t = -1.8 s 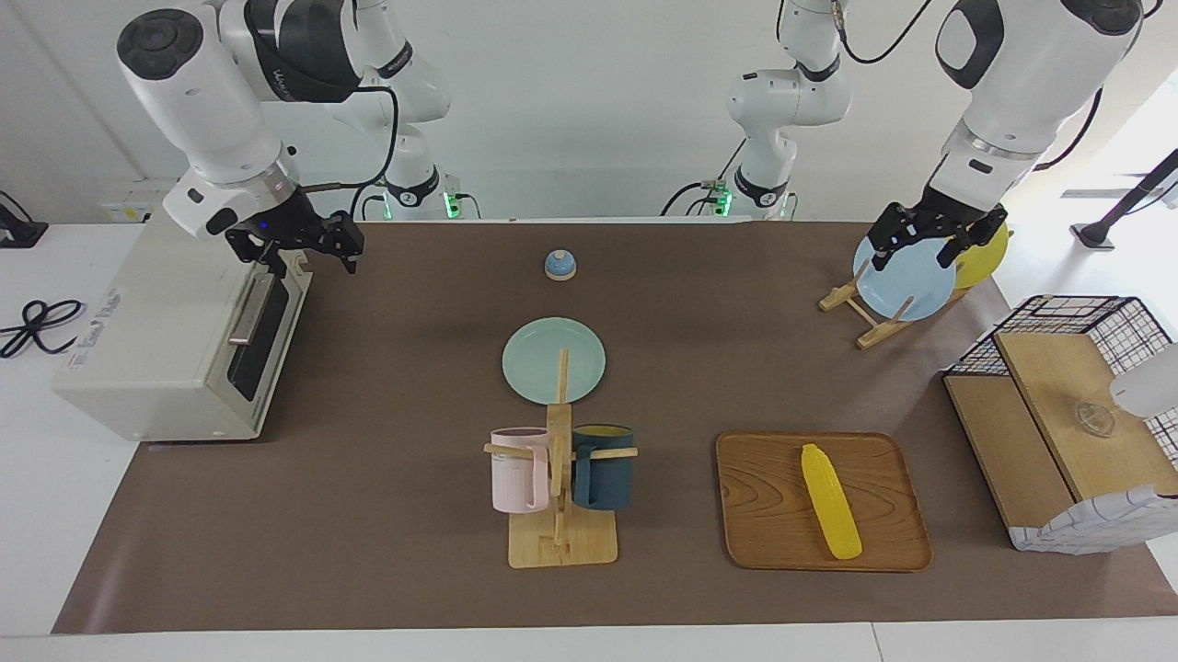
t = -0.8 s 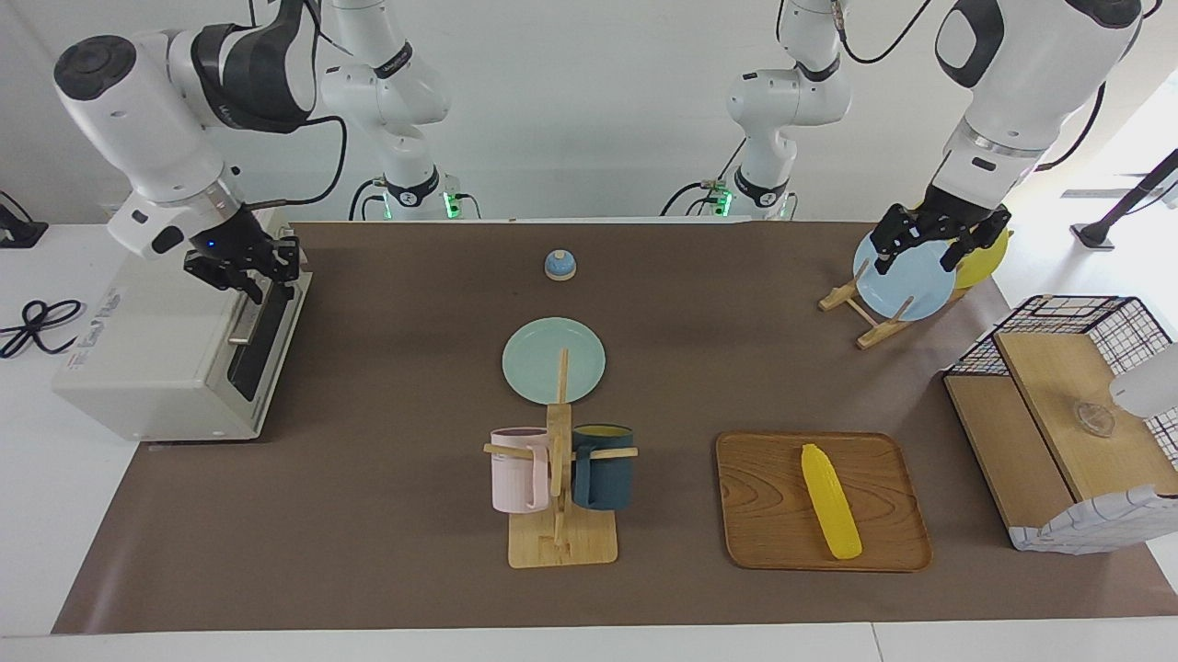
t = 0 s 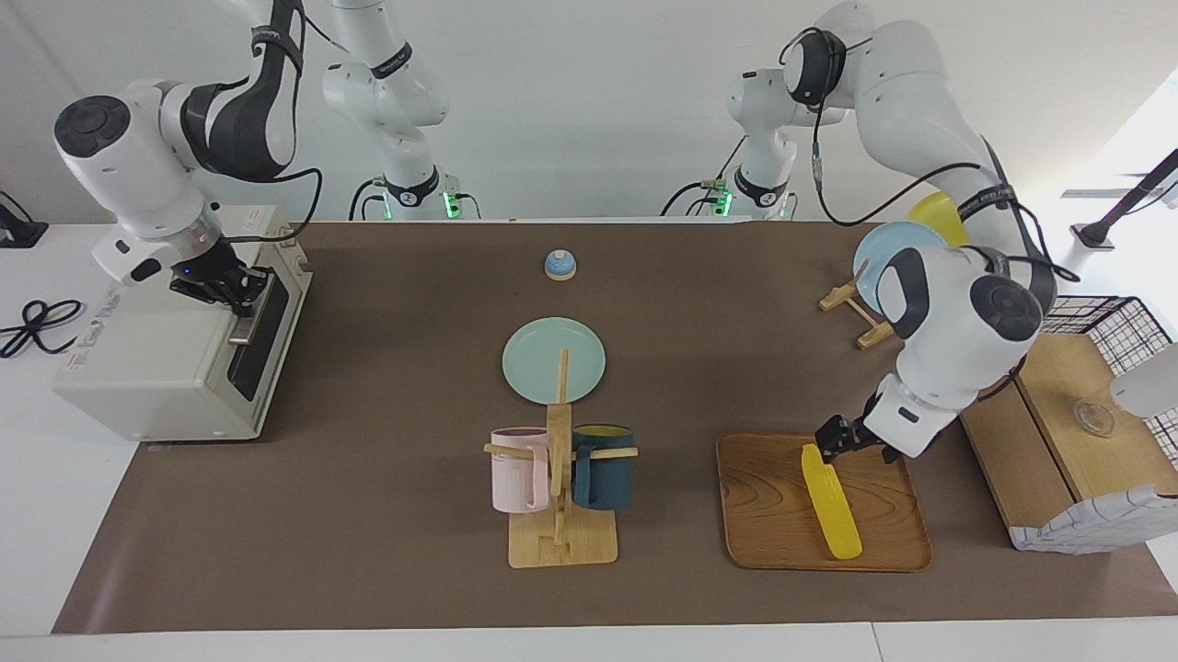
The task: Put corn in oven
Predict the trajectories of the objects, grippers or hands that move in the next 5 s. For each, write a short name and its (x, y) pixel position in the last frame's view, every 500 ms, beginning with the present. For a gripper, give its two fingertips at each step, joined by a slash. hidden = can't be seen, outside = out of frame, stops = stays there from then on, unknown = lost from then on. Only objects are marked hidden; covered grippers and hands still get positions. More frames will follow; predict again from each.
yellow corn cob: (830, 500) (830, 500) (834, 493) (776, 400) (635, 347) (566, 354) (556, 360) stops
oven door with glass window: (265, 338) (265, 338) (293, 345) (311, 353) (318, 360) stops
robot's left gripper: (830, 465)/(887, 464) (823, 518)/(879, 520) (827, 524)/(859, 525) (790, 441)/(821, 439) (596, 341)/(625, 341) (547, 367)/(574, 368) (557, 366)/(604, 366) (741, 341)/(796, 338) (859, 276)/(917, 272) (856, 251)/(915, 248) (853, 252)/(911, 249)
robot's right gripper: (244, 312)/(244, 312) (247, 313)/(248, 313) (326, 341)/(326, 341) (358, 367)/(359, 367) (373, 382)/(373, 382) (396, 379)/(397, 379) (443, 366)/(461, 367) (576, 344)/(593, 346) (604, 374)/(621, 376) (600, 366)/(619, 368) (591, 369)/(608, 371)

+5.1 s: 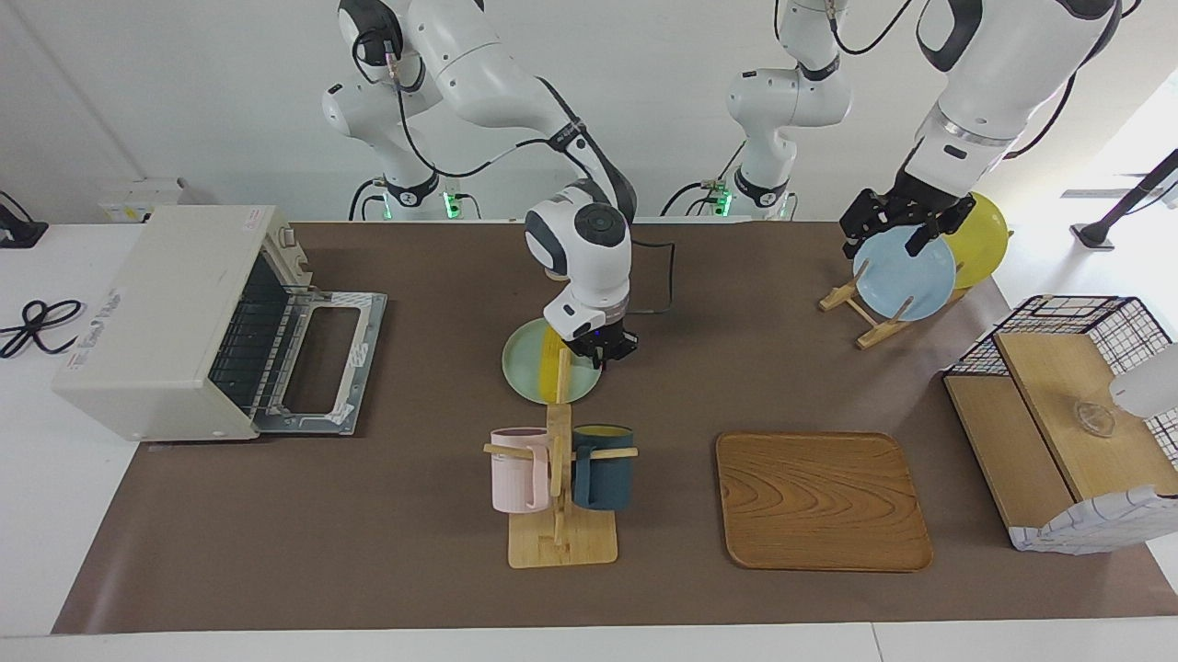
yellow corn cob: (554, 360) (489, 353) (373, 350) (300, 346) (257, 343) (254, 342) (265, 340) stops
light green plate: (552, 360) (503, 359) (379, 353) (309, 349) (269, 346) (262, 344) stops
robot's right gripper: (595, 368)/(603, 368) (557, 358)/(559, 359) (435, 352)/(437, 352) (348, 334)/(350, 335) (324, 341)/(326, 341) (311, 341)/(327, 342) (361, 351)/(371, 350) (383, 364)/(383, 364) (373, 364)/(374, 364) stops

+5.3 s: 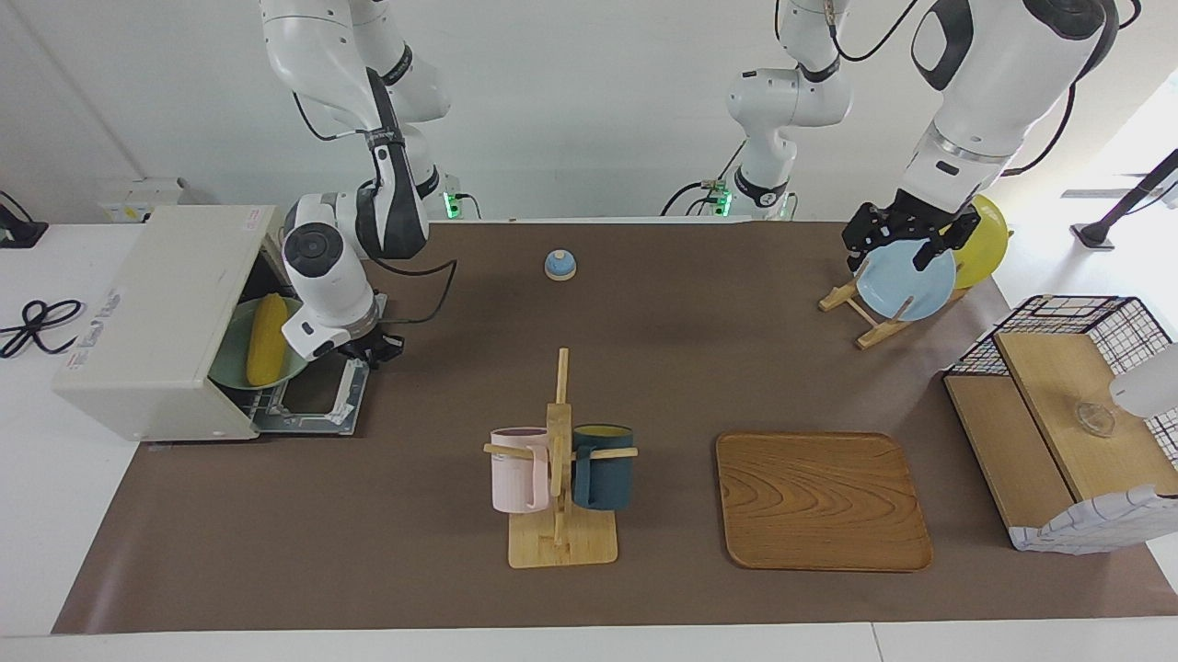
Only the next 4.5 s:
yellow corn cob: (267, 340) (264, 340) (252, 338) (234, 336) hidden hidden hidden hidden hidden hidden
light green plate: (260, 344) (258, 343) (249, 341) (232, 338) hidden hidden hidden hidden hidden hidden
oven door with glass window: (320, 362) (319, 361) (309, 353) (278, 340) (269, 339) stops
robot's right gripper: (373, 366)/(374, 366) (373, 366)/(373, 366) (359, 350)/(359, 350) (261, 314)/(262, 314) (237, 311)/(237, 311) (258, 296)/(280, 293) (273, 282)/(337, 275) (277, 255)/(343, 252) (273, 256)/(338, 255) (260, 249)/(326, 248)

